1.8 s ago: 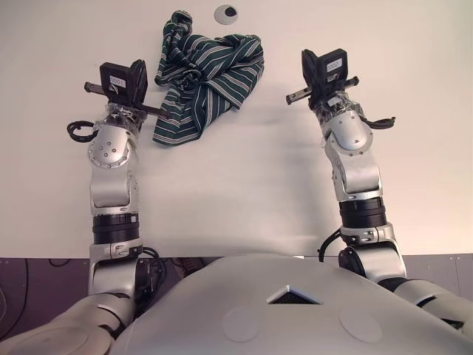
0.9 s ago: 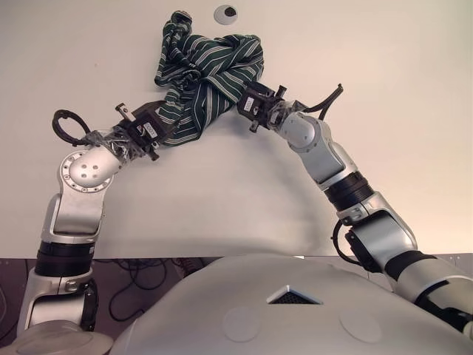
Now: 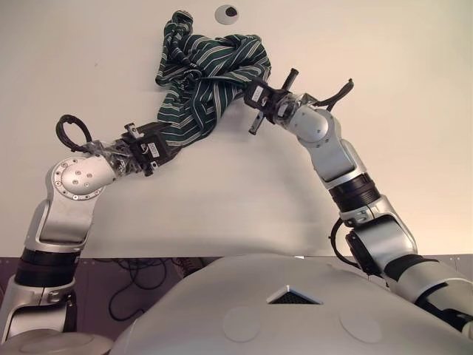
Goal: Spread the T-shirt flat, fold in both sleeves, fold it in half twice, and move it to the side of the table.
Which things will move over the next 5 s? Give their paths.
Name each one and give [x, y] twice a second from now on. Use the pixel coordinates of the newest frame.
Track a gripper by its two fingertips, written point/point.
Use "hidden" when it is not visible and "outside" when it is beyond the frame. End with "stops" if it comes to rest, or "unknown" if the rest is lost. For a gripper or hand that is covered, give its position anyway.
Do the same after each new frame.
green striped T-shirt: [204, 77] [205, 79] [213, 84] [216, 87] [220, 80] [221, 77] [219, 77] [222, 62] [229, 31] [241, 10] [251, 11]
left gripper: [171, 124]/[183, 147] [186, 136]/[193, 155] [180, 144]/[183, 152] [177, 147]/[178, 150] [166, 125]/[168, 128] [183, 133]/[189, 143] [194, 140]/[199, 149] [180, 80]/[182, 84] outside outside outside
right gripper: [244, 92]/[246, 87] [241, 85]/[244, 81] [251, 105]/[255, 99] [257, 111]/[259, 105] [279, 61]/[281, 56] [286, 35]/[289, 29] [280, 41]/[283, 35] [278, 43]/[281, 38] outside outside outside

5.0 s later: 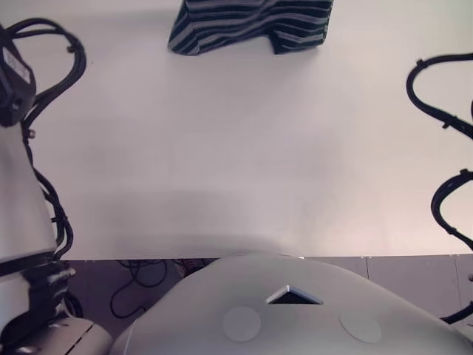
green striped T-shirt: [251, 11] [254, 83] [257, 131] [257, 143] [256, 143] [257, 143] [260, 145] [261, 146] stops
left gripper: outside [163, 152]/[163, 158] [170, 189]/[168, 197] [167, 143]/[167, 150] [166, 92]/[168, 97] [176, 77]/[179, 81] [200, 68]/[203, 73] [204, 54]/[207, 60] [199, 44]/[202, 51] [199, 47]/[202, 53] [202, 51]/[204, 57]
right gripper: outside [330, 187]/[330, 183] [325, 220]/[325, 211] [331, 145]/[336, 133] [338, 71]/[347, 62] [337, 65]/[346, 58] [347, 81]/[352, 76] [352, 100]/[354, 96] [348, 105]/[350, 101] [346, 103]/[348, 99] [368, 96]/[368, 87]

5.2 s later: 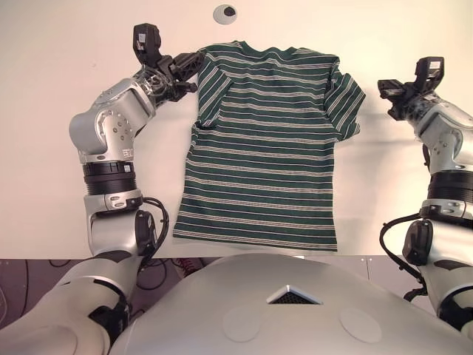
green striped T-shirt: [265, 143] [265, 143] [273, 140] [285, 136] [283, 138] [281, 140] [280, 142] [283, 144] [283, 144] [279, 148] [277, 109]
left gripper: [202, 53]/[205, 58] [201, 55]/[204, 61] [201, 57]/[203, 62] [199, 72]/[202, 78] [198, 110]/[200, 123] [196, 149]/[198, 169] [199, 177]/[200, 200] [211, 188]/[209, 212] [219, 200]/[216, 216] [207, 208]/[207, 213] [201, 96]/[202, 100]
right gripper: [380, 93]/[378, 81] [354, 99]/[355, 93] [363, 93]/[365, 89] [373, 101]/[374, 94] [366, 138]/[367, 127] [359, 176]/[359, 159] [360, 202]/[358, 184] [372, 212]/[368, 195] [362, 217]/[358, 208] [350, 210]/[349, 205] [346, 115]/[348, 110]

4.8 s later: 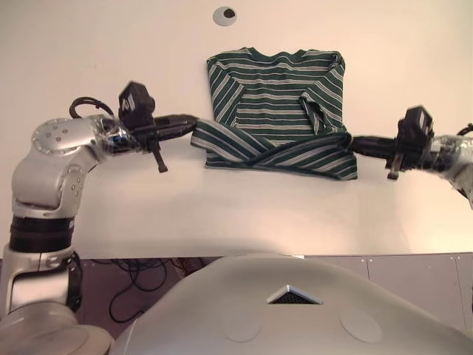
green striped T-shirt: [276, 117] [279, 97] [271, 105] [263, 113] [256, 121] [256, 121] [259, 123] [259, 122] [258, 110] [257, 98] [256, 106]
left gripper: [198, 118]/[198, 123] [205, 61]/[207, 66] [211, 92]/[212, 96] [216, 123]/[217, 127] [222, 154]/[222, 158] [219, 105]/[220, 109] [231, 122]/[232, 127] [220, 97]/[222, 101] [222, 104]/[223, 108] [240, 147]/[241, 150] [242, 138]/[242, 142]
right gripper: [349, 146]/[350, 141] [342, 67]/[344, 63] [318, 86]/[320, 81] [294, 105]/[295, 98] [271, 124]/[271, 116] [259, 143]/[260, 138] [262, 147]/[264, 142] [264, 149]/[265, 145] [270, 125]/[271, 121] [277, 91]/[278, 86] [272, 101]/[273, 96]

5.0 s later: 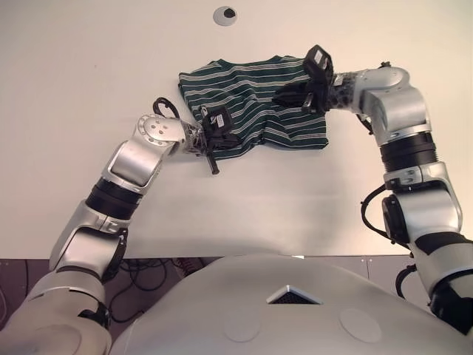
green striped T-shirt: [256, 106] [249, 115] [243, 123] [241, 130] [243, 138] [245, 146] [243, 132] [241, 112] [239, 104] [242, 98] [375, 101]
left gripper: [242, 138]/[242, 142] [213, 119]/[216, 126] [185, 99]/[190, 110] [183, 112]/[187, 122] [198, 145]/[200, 153] [213, 179]/[213, 185] [201, 132]/[203, 136] [183, 65]/[188, 68] [214, 81]/[216, 84] [181, 28]/[184, 30] [144, 33]/[148, 34]
right gripper: [272, 101]/[273, 96] [283, 120]/[283, 105] [294, 139]/[292, 113] [298, 155]/[296, 130] [297, 168]/[296, 152] [296, 181]/[296, 174] [292, 140]/[291, 134] [287, 84]/[286, 78] [259, 60]/[258, 55] [242, 80]/[243, 77] [380, 111]/[382, 108]

